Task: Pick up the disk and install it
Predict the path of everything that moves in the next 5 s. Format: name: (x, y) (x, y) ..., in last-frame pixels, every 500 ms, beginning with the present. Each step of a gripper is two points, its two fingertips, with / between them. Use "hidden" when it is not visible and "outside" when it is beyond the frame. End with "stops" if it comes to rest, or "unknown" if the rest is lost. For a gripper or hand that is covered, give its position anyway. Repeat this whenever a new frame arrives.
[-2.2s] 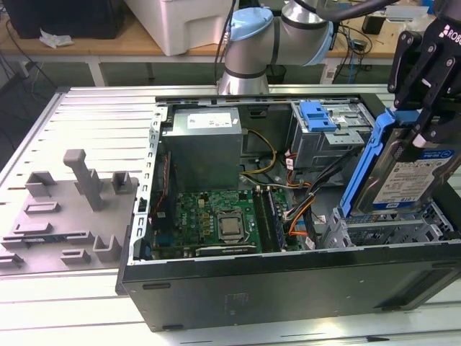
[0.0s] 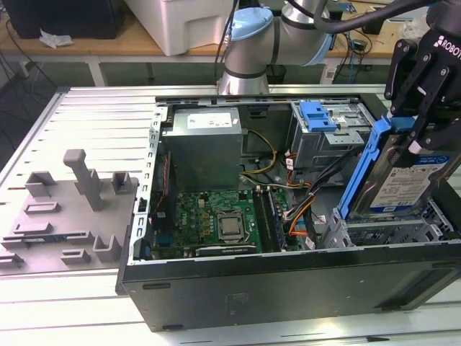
hard drive in blue caddy: (401, 169) (399, 171) (398, 173) (397, 175) (396, 176) (395, 177) (394, 179) (393, 180) (392, 182) stops
gripper: (389, 143)/(400, 160) (388, 145)/(399, 161) (387, 147)/(398, 164) (385, 149)/(397, 166) (385, 151)/(396, 167) (384, 152)/(395, 168) (383, 153)/(394, 170) (382, 155)/(393, 171) (382, 156)/(392, 173) stops

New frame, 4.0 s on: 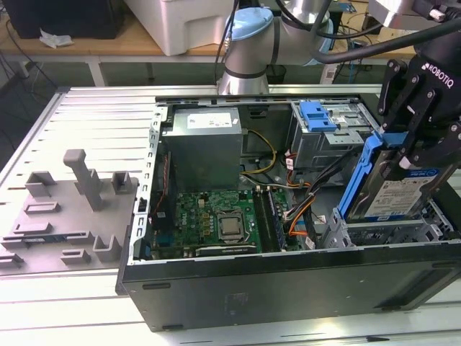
hard drive in blue caddy: (392, 182) (391, 183) (391, 184) (390, 185) (389, 186) (388, 187) stops
gripper: (382, 156)/(392, 173) (381, 158)/(391, 174) (380, 159)/(391, 175) (379, 160)/(390, 177) (379, 161)/(389, 178) (379, 161)/(389, 178) (378, 162)/(389, 179) stops

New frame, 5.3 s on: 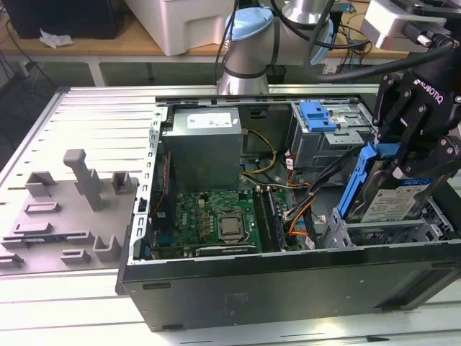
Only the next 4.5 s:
hard drive in blue caddy: (387, 190) (379, 208) (371, 226) stops

